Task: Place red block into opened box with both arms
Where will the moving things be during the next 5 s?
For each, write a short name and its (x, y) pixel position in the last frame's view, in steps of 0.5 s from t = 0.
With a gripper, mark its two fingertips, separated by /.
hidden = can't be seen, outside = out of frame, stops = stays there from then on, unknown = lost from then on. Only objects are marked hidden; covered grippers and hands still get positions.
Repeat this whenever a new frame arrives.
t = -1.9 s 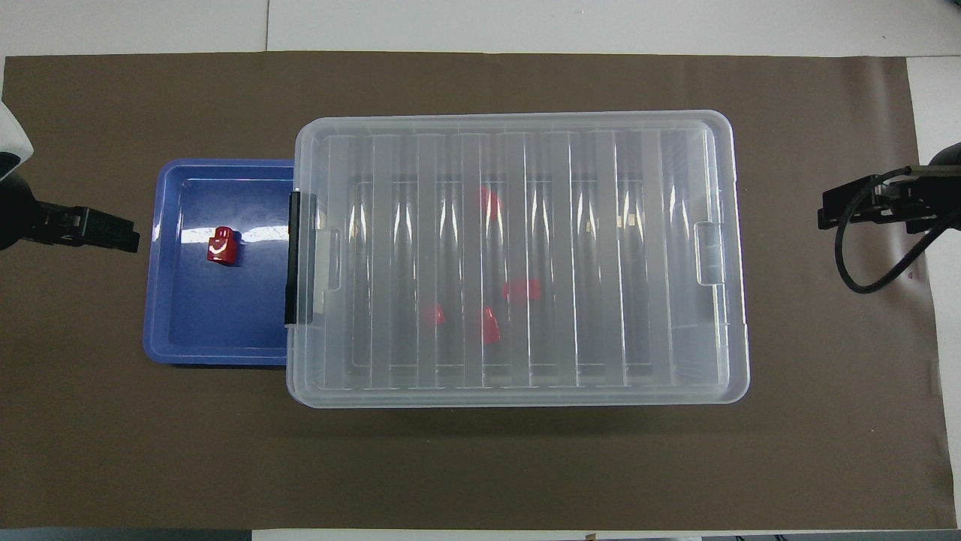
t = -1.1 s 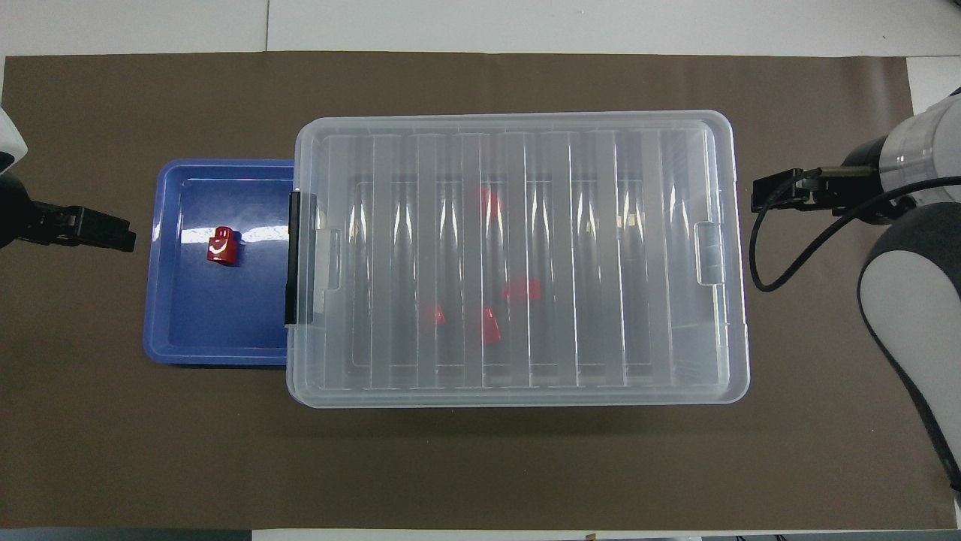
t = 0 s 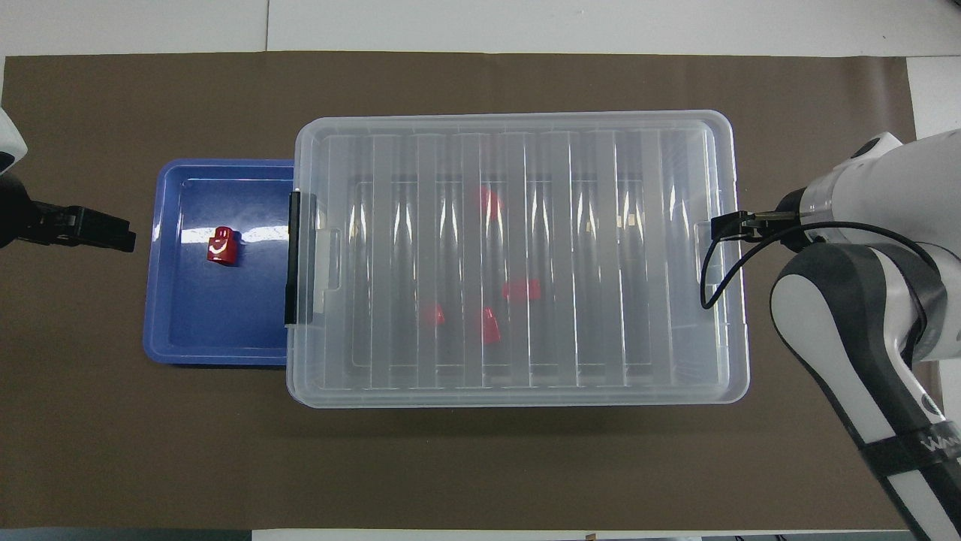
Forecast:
clear plastic lid: (518, 258) (545, 259) (594, 260) (619, 261) (647, 261) (668, 261) (680, 261) stops
robot's left gripper: (122, 239)/(44, 234) (122, 239)/(44, 234) (122, 239)/(45, 234) (123, 239)/(46, 234) (111, 239)/(34, 235) (113, 240)/(36, 235) (115, 223)/(37, 220) (173, 201)/(107, 200) (219, 230)/(163, 228) (240, 243)/(188, 241) (248, 245)/(205, 244)
robot's right gripper: (780, 234)/(719, 232) (809, 231)/(748, 233) (856, 230)/(796, 235) (881, 229)/(821, 236) (911, 228)/(850, 238) (932, 230)/(871, 241) (948, 229)/(886, 242) (951, 228)/(888, 240) (934, 205)/(867, 220) (876, 231)/(797, 236) (869, 231)/(790, 236)

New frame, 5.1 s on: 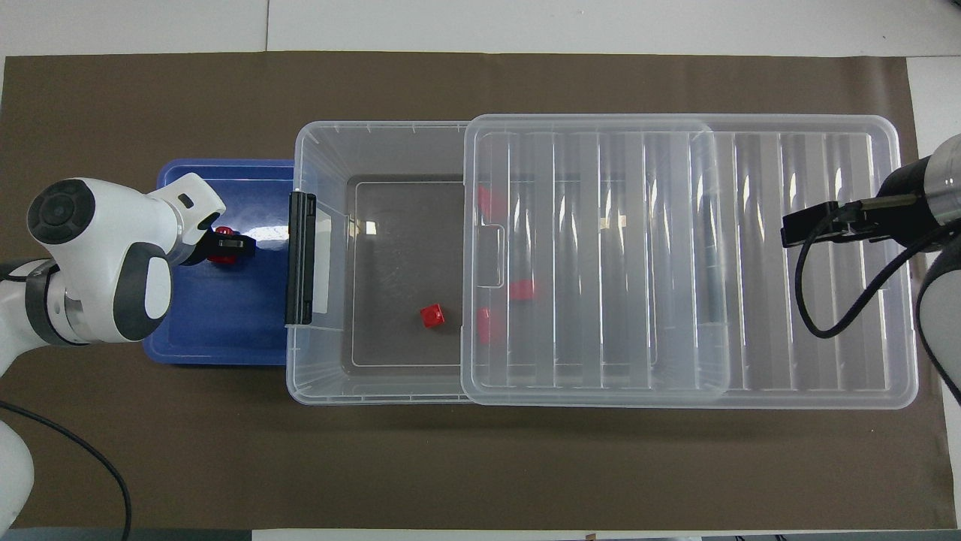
red block: (222, 245) (218, 241) (216, 220) (319, 227) (384, 231) (404, 235) stops
robot's left gripper: (245, 245)/(209, 244) (224, 242)/(204, 241) (225, 221)/(202, 221) (328, 227)/(304, 230) (398, 225)/(377, 229) (419, 233)/(401, 237) (413, 232)/(394, 234) (419, 224)/(370, 228) (395, 217)/(333, 223) (309, 218)/(243, 221) (221, 221)/(154, 220)
robot's right gripper: (869, 231)/(790, 236) (900, 238)/(821, 238) (940, 239)/(860, 241) (939, 239)/(859, 241) (939, 239)/(859, 241) (939, 239)/(859, 241) (938, 241)/(858, 243) (947, 234)/(891, 237) outside (935, 239)/(935, 239) (895, 237)/(894, 237)

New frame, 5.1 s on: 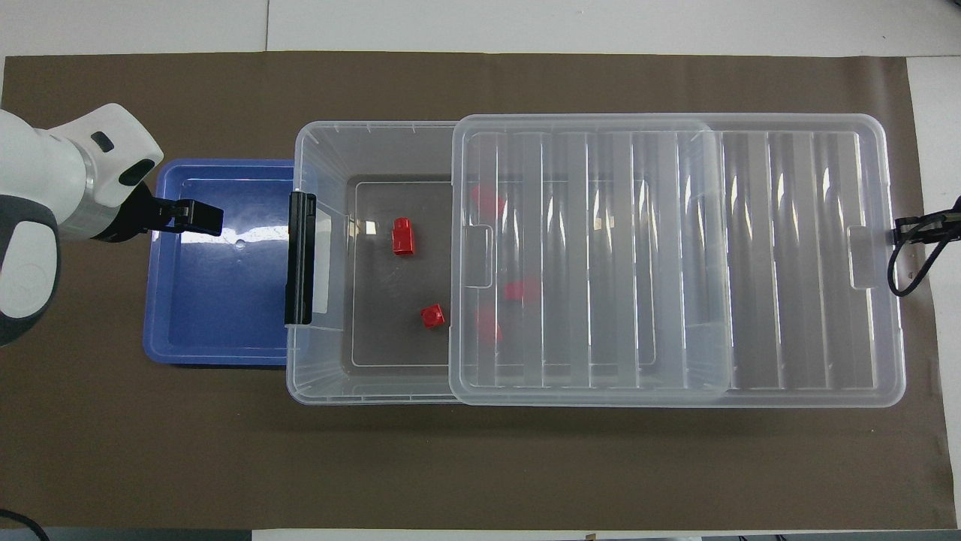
clear plastic lid: (673, 260) (624, 257) (582, 257) (551, 258) (534, 258) (526, 258) stops
robot's left gripper: (212, 223)/(145, 221) (156, 224)/(82, 221) (122, 231)/(44, 227) (116, 235)/(40, 231) stops
robot's right gripper: (892, 236)/(892, 236) (845, 228)/(844, 228) (802, 225)/(802, 225) (774, 225)/(774, 225) (757, 226)/(757, 226) (748, 227)/(747, 227) (748, 226)/(747, 226) (818, 228)/(773, 226) (904, 239)/(828, 234) (926, 246)/(850, 237) (922, 244)/(846, 237)

